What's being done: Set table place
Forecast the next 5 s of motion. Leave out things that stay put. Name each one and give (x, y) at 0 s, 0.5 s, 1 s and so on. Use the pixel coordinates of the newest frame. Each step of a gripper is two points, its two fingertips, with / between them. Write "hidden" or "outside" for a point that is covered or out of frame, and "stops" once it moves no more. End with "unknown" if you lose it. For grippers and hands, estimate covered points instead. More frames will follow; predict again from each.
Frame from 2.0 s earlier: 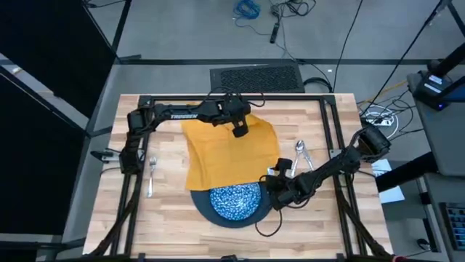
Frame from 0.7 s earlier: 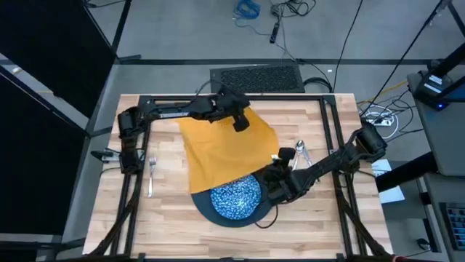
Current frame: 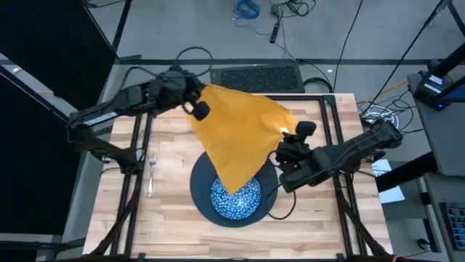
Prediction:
yellow cloth napkin: (240, 130) (241, 134) (232, 131) (231, 134) (240, 146) (235, 148) (234, 147) (233, 145) (232, 147) (234, 155) (235, 163)
left gripper: (206, 87)/(206, 85) (201, 100)/(201, 99) (200, 108)/(200, 107) (185, 105)/(185, 103) (197, 127)/(197, 126) (188, 117)/(188, 116) (191, 116)/(191, 114) (191, 113)/(191, 111) (188, 115)/(188, 114) (190, 128)/(190, 126) (191, 146)/(191, 144)
right gripper: (284, 135)/(284, 133) (286, 119)/(286, 117) (280, 107)/(280, 106) (283, 113)/(283, 111) (288, 122)/(288, 121) (281, 116)/(281, 115) (273, 111)/(273, 110) (268, 102)/(268, 101) (269, 104)/(269, 103) (270, 115)/(270, 114) (271, 133)/(271, 132)

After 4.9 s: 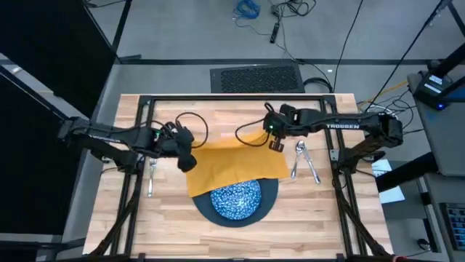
left gripper: (191, 143)/(191, 142) (190, 155)/(190, 154) (192, 162)/(192, 161) (195, 170)/(195, 168) (196, 172)/(196, 171) (195, 173)/(197, 168) (191, 178)/(196, 170) (188, 181)/(193, 172) stops
right gripper: (270, 131)/(270, 130) (272, 142)/(272, 140) (273, 146)/(273, 144) (274, 150)/(274, 148) (274, 150)/(273, 143) (272, 142)/(270, 132) (271, 140)/(273, 129) (273, 145)/(277, 135) (275, 150)/(279, 142) (277, 149)/(278, 147) (274, 156)/(275, 154)

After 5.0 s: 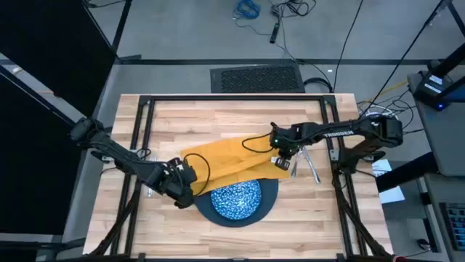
right gripper: (274, 156)/(275, 154) (276, 166)/(277, 163) (279, 170)/(281, 167) (276, 171)/(278, 166) (275, 173)/(276, 169) (276, 175)/(276, 172) (278, 176)/(278, 174) (279, 176)/(279, 174) stops

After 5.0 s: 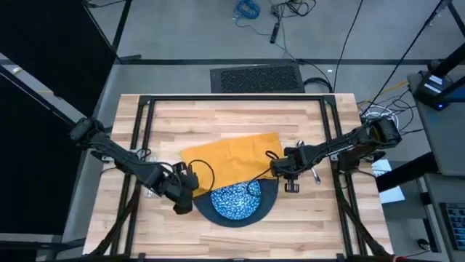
left gripper: (189, 186)/(195, 178) (188, 186)/(194, 178) (190, 185)/(195, 176) (193, 181)/(198, 172) (196, 178)/(201, 169) (198, 178)/(203, 170) (197, 183)/(202, 174) (196, 184)/(201, 176) stops
right gripper: (282, 175)/(282, 173) (282, 175)/(282, 173) (282, 176)/(283, 170) (284, 172)/(286, 163) (279, 156)/(282, 147) (273, 146)/(277, 137) (270, 149)/(274, 140) (269, 149)/(272, 142) (269, 146)/(271, 142) (269, 144)/(270, 141) (270, 140)/(271, 138)

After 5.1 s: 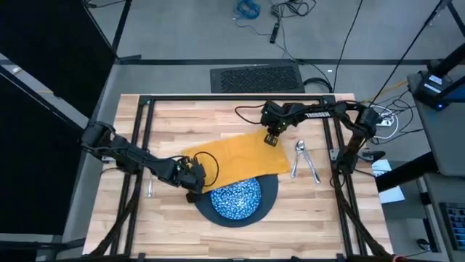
left gripper: (195, 186)/(200, 178) (195, 186)/(200, 178) (195, 186)/(200, 178) (195, 186)/(200, 178) (195, 186)/(200, 178) (195, 183)/(200, 175) (196, 167)/(199, 160) (198, 152)/(199, 149) (222, 135)/(222, 132) (245, 118)/(245, 116) (259, 114)/(256, 106)
right gripper: (270, 140)/(272, 138) (270, 140)/(272, 136) (275, 143)/(278, 136) (275, 151)/(278, 145) (278, 149)/(280, 146) (275, 146)/(277, 142) (267, 144)/(270, 138) (252, 148)/(255, 144) (271, 148)/(276, 143) (290, 148)/(297, 141) (291, 148)/(299, 141)

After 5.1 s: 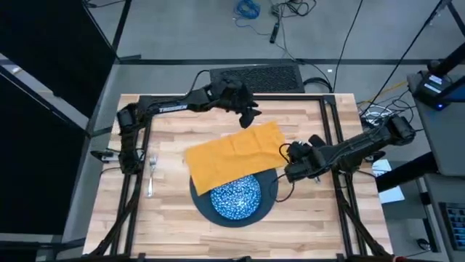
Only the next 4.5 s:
left gripper: (261, 114)/(258, 105) (262, 120)/(264, 105) (257, 122)/(260, 107) (248, 128)/(252, 115) (243, 132)/(247, 123) (234, 140)/(237, 134) (210, 148)/(212, 146) (205, 158)/(206, 156) stops
right gripper: (290, 148)/(299, 141) (291, 151)/(299, 142) (286, 154)/(293, 144) (282, 155)/(288, 147) (280, 151)/(282, 148) (278, 146)/(280, 143) (275, 133)/(278, 130) (262, 134)/(264, 127) (263, 148)/(266, 142) (260, 147)/(263, 143)

